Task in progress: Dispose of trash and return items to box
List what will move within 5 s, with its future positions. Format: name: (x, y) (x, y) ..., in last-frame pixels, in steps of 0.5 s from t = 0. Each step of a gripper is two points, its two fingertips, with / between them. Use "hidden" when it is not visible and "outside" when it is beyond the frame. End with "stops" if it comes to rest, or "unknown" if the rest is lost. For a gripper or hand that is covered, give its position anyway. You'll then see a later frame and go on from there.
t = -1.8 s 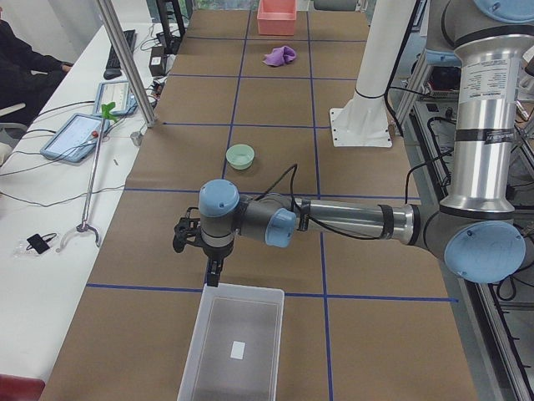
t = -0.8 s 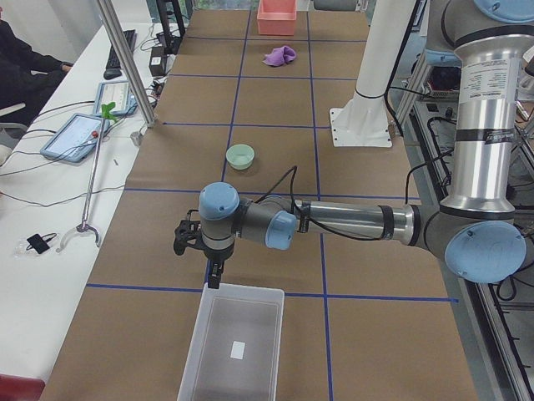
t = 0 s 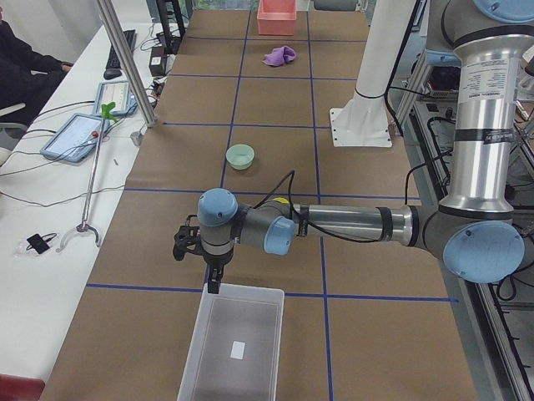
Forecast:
yellow cup: (280, 211) hidden hidden hidden (280, 211) (280, 211) (280, 211) (279, 210) (268, 204) (260, 229) (253, 265)
robot's left gripper: (214, 288)/(220, 260) (210, 274)/(216, 246) (223, 243)/(224, 217) (252, 224)/(250, 201) (272, 226)/(270, 204) (280, 226)/(279, 205) (282, 226)/(281, 212) (282, 215)/(281, 215) (272, 204)/(272, 204) (252, 238)/(252, 237) (234, 289)/(234, 288)

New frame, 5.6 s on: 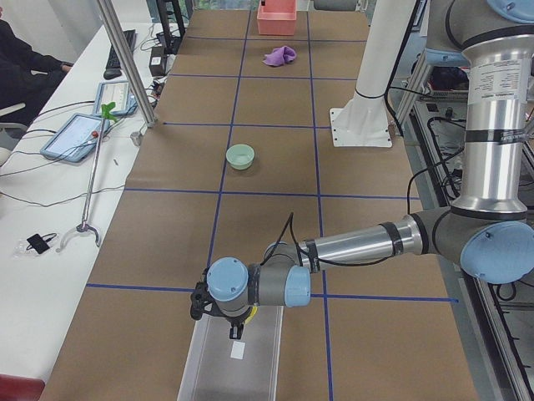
robot's left gripper: (243, 325)/(243, 324) (243, 330)/(243, 329) (244, 324)/(244, 323) (245, 326)/(245, 323) (237, 334)/(241, 313) (209, 306)/(215, 275) (201, 240)/(201, 211) (208, 209)/(205, 183) (217, 182)/(212, 160) (230, 165)/(224, 146) (240, 166)/(234, 148)
robot's right gripper: (264, 9)/(264, 2) (264, 9)/(264, 2) (264, 10)/(264, 3) (264, 11)/(265, 4) (264, 11)/(265, 4) (264, 15)/(264, 8) (265, 29)/(262, 22) (274, 47)/(269, 42) (283, 59)/(276, 53) (280, 59)/(277, 56) (270, 42)/(270, 42)

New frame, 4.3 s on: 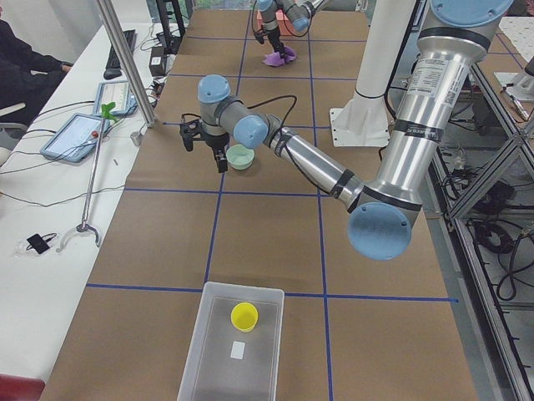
pale green bowl: (240, 156) (240, 156) (240, 156) (240, 154) (239, 145) (238, 136) (234, 129) (217, 137) (213, 184) (211, 234) (218, 301)
purple cloth: (280, 56) (277, 52) (272, 40) (268, 19) (274, 13) (279, 6) (283, 2) (283, 6) (280, 11) (278, 14) (278, 14)
robot's left gripper: (223, 170)/(217, 150) (235, 166)/(230, 148) (243, 165)/(238, 149) (239, 176)/(235, 161) (242, 168)/(240, 161) (249, 150)/(249, 150) (239, 140)/(239, 140) (216, 148)/(216, 148) (203, 184)/(203, 184) (216, 249)/(216, 248) (230, 330)/(229, 329)
robot's right gripper: (283, 60)/(276, 54) (274, 52)/(274, 51) (268, 28)/(268, 28) outside outside outside outside outside outside outside (259, 3)/outside

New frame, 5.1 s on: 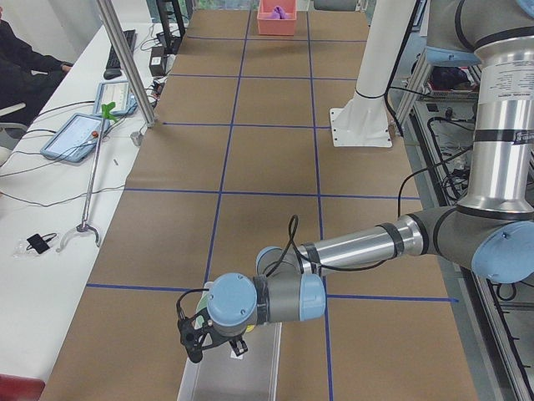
pale green bowl: (219, 313) (225, 346) (232, 361) (231, 363) (236, 371) (241, 378) stops
robot's left gripper: (230, 341)/(230, 340) (238, 369)/(238, 368) (246, 387)/(246, 387) (243, 389)/(242, 386) (235, 399)/(223, 367) (201, 366)/(196, 327) (193, 289)/(195, 257) (209, 266)/(211, 238) (217, 271)/(219, 243) (222, 274)/(223, 246) (219, 278)/(221, 248)
robot's right gripper: (259, 3)/outside (260, 6)/outside (261, 6)/(259, 1) (261, 7)/(260, 1) (263, 8)/(263, 2) (266, 7)/outside (270, 5)/outside (272, 5)/outside (272, 7)/(274, 2) (270, 7)/(272, 2) (266, 9)/(267, 4)

